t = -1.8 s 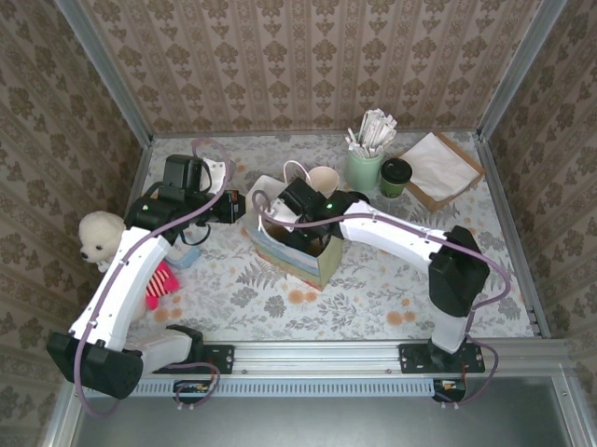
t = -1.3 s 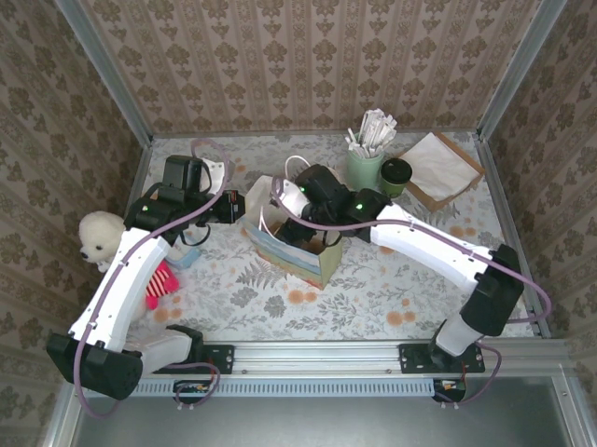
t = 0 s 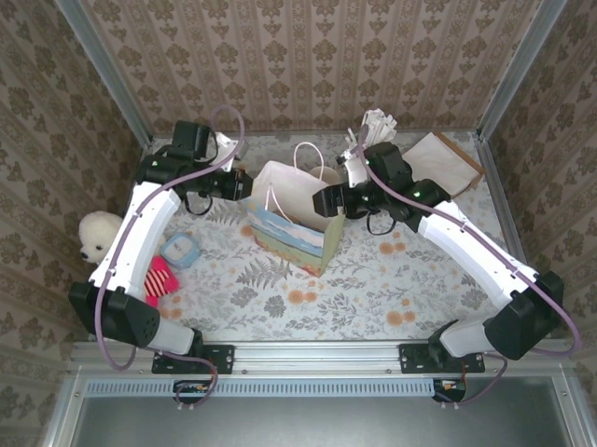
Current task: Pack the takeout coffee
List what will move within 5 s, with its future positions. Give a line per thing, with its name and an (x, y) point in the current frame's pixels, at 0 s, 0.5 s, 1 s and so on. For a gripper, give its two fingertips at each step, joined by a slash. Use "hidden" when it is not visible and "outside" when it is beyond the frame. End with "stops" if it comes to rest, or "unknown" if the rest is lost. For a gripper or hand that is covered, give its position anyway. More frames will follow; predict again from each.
green coffee cup with black lid: hidden (395, 178) (395, 178) (395, 178) (395, 178) (396, 182) (391, 224) (373, 240) (369, 245) stops
robot's left gripper: (251, 188)/(253, 188) (256, 182)/(263, 183) (212, 167)/(244, 172) (166, 189)/(204, 182) (157, 193)/(195, 183) (155, 195)/(192, 182) (158, 204)/(193, 188) (159, 205)/(192, 188) stops
robot's right gripper: (314, 202)/(337, 196) (310, 213)/(337, 206) (379, 180)/(412, 187) (390, 181)/(419, 188) (385, 171)/(412, 176) (388, 176)/(409, 180) (385, 216)/(407, 220) (366, 240)/(389, 237) (362, 245)/(386, 239) (362, 244)/(389, 237) (365, 234)/(397, 235)

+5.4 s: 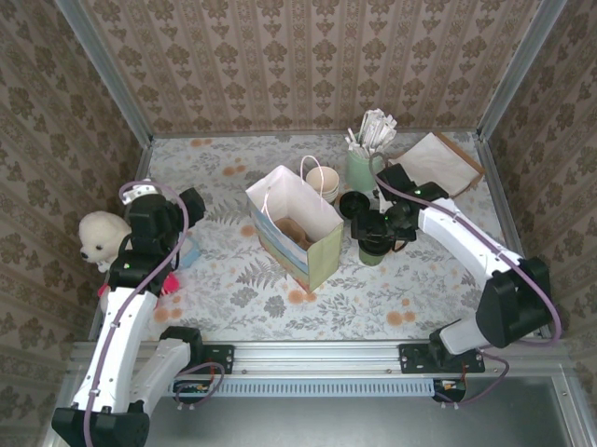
green coffee cup with black lid: (373, 246) (373, 246) (373, 246) (373, 246) (373, 246) (373, 246) (367, 231) (358, 206) (348, 181) (308, 182) (280, 191)
robot's left gripper: (155, 213)/(188, 194) (151, 214)/(184, 195) (151, 216)/(184, 197) (151, 216)/(184, 197) (150, 218)/(183, 199) (150, 218)/(183, 199) (151, 219)/(184, 199) (186, 193)/(219, 180) (240, 190)/(274, 192) (247, 207)/(254, 207) (253, 207)/(253, 207)
robot's right gripper: (358, 234)/(392, 236) (357, 238)/(391, 235) (359, 238)/(394, 234) (358, 245)/(393, 240) (359, 249)/(393, 244) (359, 249)/(392, 244) (362, 247)/(390, 243) (377, 226)/(407, 220) (370, 186)/(404, 175) (298, 206)/(328, 186) (276, 209)/(307, 195)

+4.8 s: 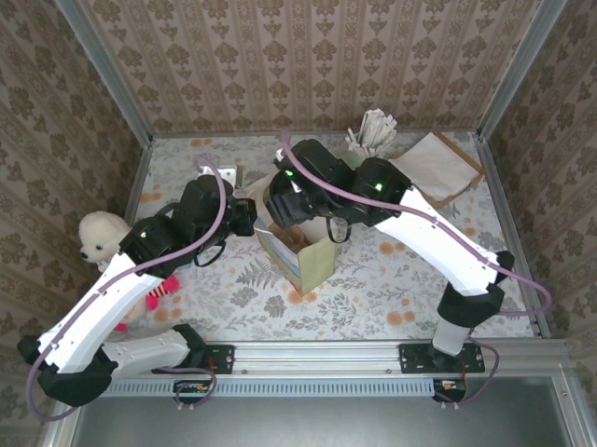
green coffee cup with black lid: (280, 191) hidden hidden (292, 230) (294, 232) stops
robot's left gripper: (251, 206)/(252, 206) (252, 209)/(252, 209) (248, 210)/(248, 210) (255, 210)/(256, 210) (255, 209)/(256, 209) (251, 214)/(251, 214) (255, 211)/(255, 211) (246, 211)/(257, 212) (195, 188)/(221, 182) (238, 177)/(254, 182) (251, 180)/(259, 184)
robot's right gripper: (278, 206)/(309, 189) (274, 215)/(305, 202) (286, 225)/(315, 214) (283, 233)/(310, 220) (285, 237)/(312, 222) (289, 234)/(315, 220) (286, 243)/(310, 228) stops

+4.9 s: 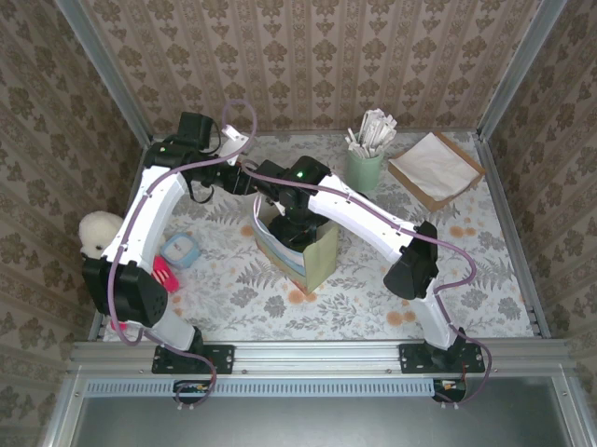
robot's left gripper: (251, 179)/(261, 184) (258, 183)/(258, 183) (263, 184)/(263, 184) (257, 181)/(257, 181) (255, 180)/(255, 180) (256, 176)/(256, 176) (255, 175)/(255, 175) (255, 176)/(255, 176) (257, 180)/(258, 180) stops
robot's right gripper: (287, 243)/(311, 227) (292, 246)/(315, 229) (290, 249)/(313, 234) (298, 254)/(320, 239) (300, 256)/(322, 239) (292, 251)/(315, 235) (295, 253)/(317, 237) (293, 251)/(317, 235) (293, 247)/(317, 232) stops

